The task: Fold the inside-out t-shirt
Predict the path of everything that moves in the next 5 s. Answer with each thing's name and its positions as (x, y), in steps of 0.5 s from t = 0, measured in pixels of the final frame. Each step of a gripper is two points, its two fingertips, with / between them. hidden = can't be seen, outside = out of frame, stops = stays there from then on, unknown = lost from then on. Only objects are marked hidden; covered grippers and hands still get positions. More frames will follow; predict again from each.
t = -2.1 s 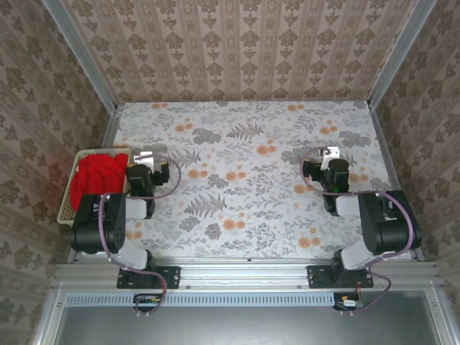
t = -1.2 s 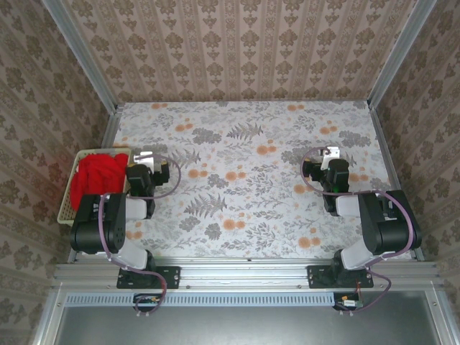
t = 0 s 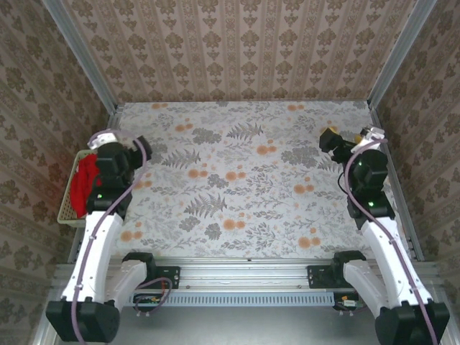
red t-shirt: (98, 184) (98, 184) (98, 184) (100, 182) (107, 154) (164, 128) (239, 129) (245, 177) stops
robot's left gripper: (113, 154)/(139, 140) (95, 187)/(115, 169) (97, 198)/(114, 179) (110, 186)/(116, 179) (97, 150)/(97, 150) (134, 84)/(134, 84) (242, 112)/(242, 112) (209, 163)/(229, 165) (208, 176)/(226, 174) (221, 177)/(225, 177) (216, 165)/(216, 165)
robot's right gripper: (330, 128)/(355, 137) (310, 153)/(331, 162) (304, 156)/(325, 164) (303, 159)/(325, 166) (304, 159)/(325, 166) (303, 160)/(324, 168) (309, 164)/(331, 174) (296, 170)/(319, 178) (272, 173)/(292, 177) (265, 177)/(271, 178) (280, 165)/(280, 165)

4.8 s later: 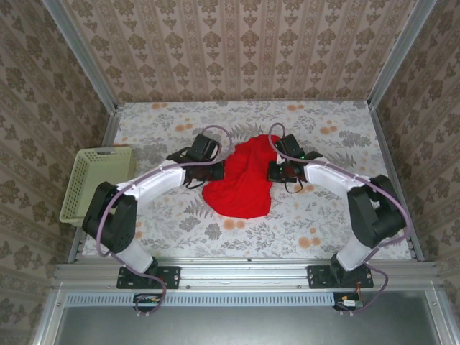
red t-shirt: (243, 178) (241, 172) (237, 183) (240, 183) (241, 183) (251, 178) (264, 180) (273, 183) (264, 186) (255, 189) (248, 192)
robot's left gripper: (221, 172)/(221, 172) (208, 156)/(210, 156) (181, 189)/(198, 185) (185, 206)/(201, 199) (191, 208)/(206, 201) (199, 206)/(216, 201) (208, 205)/(219, 202) (222, 147)/(222, 147) (207, 138)/(208, 138) (190, 191)/(210, 192) (175, 193)/(194, 189)
robot's right gripper: (270, 176)/(271, 176) (278, 169)/(278, 169) (265, 182)/(281, 180) (230, 161)/(246, 158) (231, 160)/(241, 157) (252, 140)/(253, 140) (291, 149)/(292, 149) (303, 127)/(304, 127) (323, 134)/(324, 134) (310, 188)/(315, 189) (305, 176)/(323, 180)

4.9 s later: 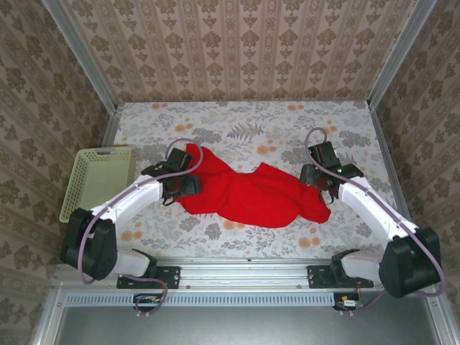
red t-shirt: (248, 192) (248, 192) (248, 192) (250, 188) (254, 169) (259, 149) (273, 172) (260, 187) (254, 185) (254, 178) (254, 178)
robot's left gripper: (175, 191)/(195, 187) (182, 194)/(190, 193) (186, 192)/(186, 192) (185, 187)/(185, 187) (174, 163)/(174, 163) (150, 132)/(150, 132) (159, 127)/(160, 127) (184, 149)/(184, 149) (184, 135)/(190, 133) (179, 151)/(197, 148) (186, 205)/(201, 203)
robot's right gripper: (307, 175)/(325, 178) (300, 184)/(316, 188) (293, 176)/(312, 179) (289, 180)/(297, 181) (311, 148)/(312, 148) (365, 111)/(366, 111) (397, 92)/(398, 92) (311, 114)/(311, 114) (293, 99)/(300, 99) (287, 132)/(306, 133) (268, 202)/(285, 198)

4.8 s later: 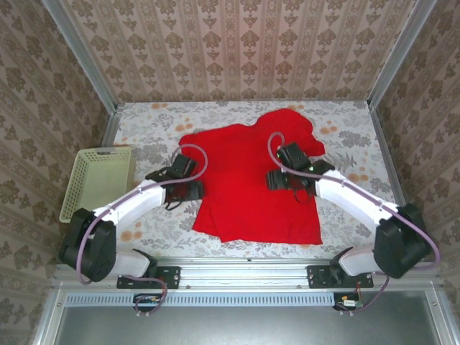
robot's left gripper: (182, 194)/(199, 191) (190, 212)/(201, 211) (194, 216)/(197, 215) (192, 216)/(193, 216) (188, 217)/(188, 217) (187, 218)/(187, 218) (185, 219)/(186, 219) (196, 202)/(215, 206) (230, 196)/(251, 211) (237, 191)/(243, 194) (239, 183)/(239, 183)
robot's right gripper: (272, 180)/(290, 177) (254, 228)/(269, 221) (243, 239)/(255, 232) (249, 233)/(254, 231) (251, 236)/(259, 231) (255, 235)/(260, 232) (260, 229)/(261, 229) (257, 203)/(258, 203) (253, 196)/(254, 196) (255, 197)/(256, 197) (246, 216)/(257, 209)

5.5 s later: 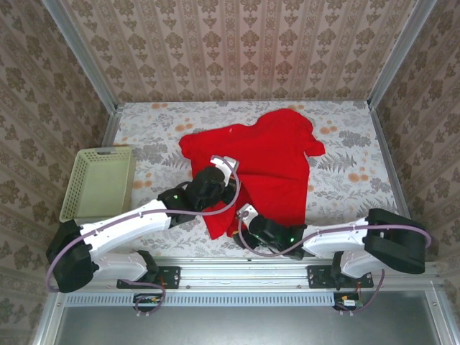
red t-shirt: (254, 175) (254, 172) (253, 167) (255, 160) (252, 154) (243, 154) (240, 158) (235, 169) (235, 175) (236, 181) (238, 185)
robot's left gripper: (237, 180)/(238, 181) (235, 177)/(235, 177) (240, 169)/(241, 169) (244, 145)/(244, 145) (257, 137)/(257, 138) (252, 127)/(252, 127) (213, 109)/(213, 109) (185, 109)/(186, 109) (176, 129)/(177, 129) (180, 140)/(181, 140) (192, 151)/(198, 151)
robot's right gripper: (235, 232)/(245, 223) (238, 214)/(249, 207) (243, 185)/(257, 181) (239, 156)/(262, 155) (243, 147)/(266, 147) (241, 148)/(263, 146) (253, 156)/(257, 155) (251, 175)/(252, 175) (248, 194)/(249, 193) stops

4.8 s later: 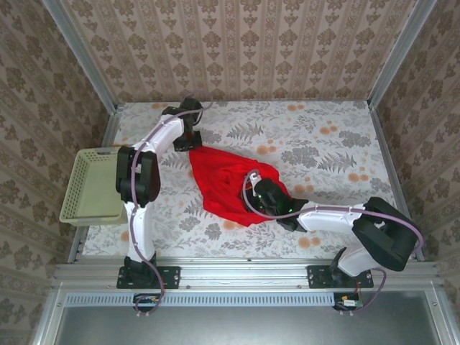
red t-shirt: (237, 184) (240, 188) (239, 188) (235, 185) (236, 187) (240, 188) (238, 187) (239, 181) (238, 190) (237, 196) (237, 196)
robot's left gripper: (189, 149)/(190, 149) (191, 165)/(210, 164) (227, 162)/(235, 163) (214, 158)/(214, 158) (207, 173)/(225, 172) (212, 196)/(222, 195) (210, 195)/(210, 195) (192, 177)/(192, 177) (197, 191)/(216, 191) (226, 180)/(245, 182) (230, 183)/(239, 185)
robot's right gripper: (244, 190)/(246, 190) (246, 192)/(247, 192) (242, 193)/(244, 193) (243, 186)/(245, 185) (250, 192)/(252, 192) (247, 184)/(260, 182) (248, 180)/(249, 180) (280, 156)/(281, 156) (282, 204)/(282, 204) stops

